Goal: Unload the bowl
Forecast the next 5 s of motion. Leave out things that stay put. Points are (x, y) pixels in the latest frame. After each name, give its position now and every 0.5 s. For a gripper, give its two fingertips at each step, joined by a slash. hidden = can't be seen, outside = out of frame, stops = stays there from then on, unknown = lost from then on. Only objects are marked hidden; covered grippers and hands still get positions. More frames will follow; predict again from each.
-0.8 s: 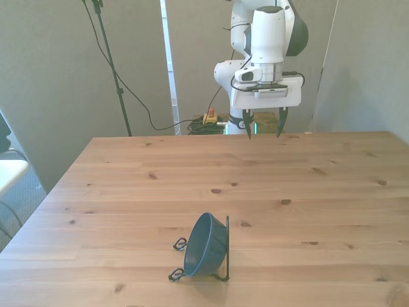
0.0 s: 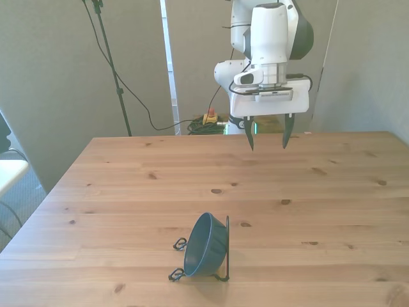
blue bowl: (206, 245) (206, 245) (206, 245) (206, 245) (206, 245) (206, 245) (206, 245) (206, 245) (206, 245) (206, 244) (190, 236)
gripper: (253, 148)/(283, 146) (239, 162)/(272, 161) (225, 164)/(260, 163) (195, 180)/(233, 179) (187, 205)/(225, 203) (198, 219)/(236, 209) (200, 227)/(235, 214) (201, 232)/(236, 216) (211, 228)/(231, 216) (216, 226)/(223, 221) (214, 221)/(214, 220)

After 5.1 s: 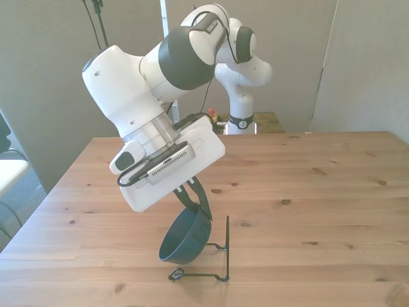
blue bowl: (186, 234) (171, 219) (209, 199) (247, 179) (243, 165) (225, 163) (228, 171) (229, 176) (229, 179) stops
gripper: (208, 218)/(209, 218) (194, 202)/(194, 202) (216, 163)/(216, 163) (282, 166)/(282, 166) (252, 153)/(252, 153) (243, 161)/(243, 161) (247, 167)/(247, 167) (248, 175)/(248, 175) (247, 180)/(247, 180) (247, 181)/(247, 181) (247, 179)/(251, 178)

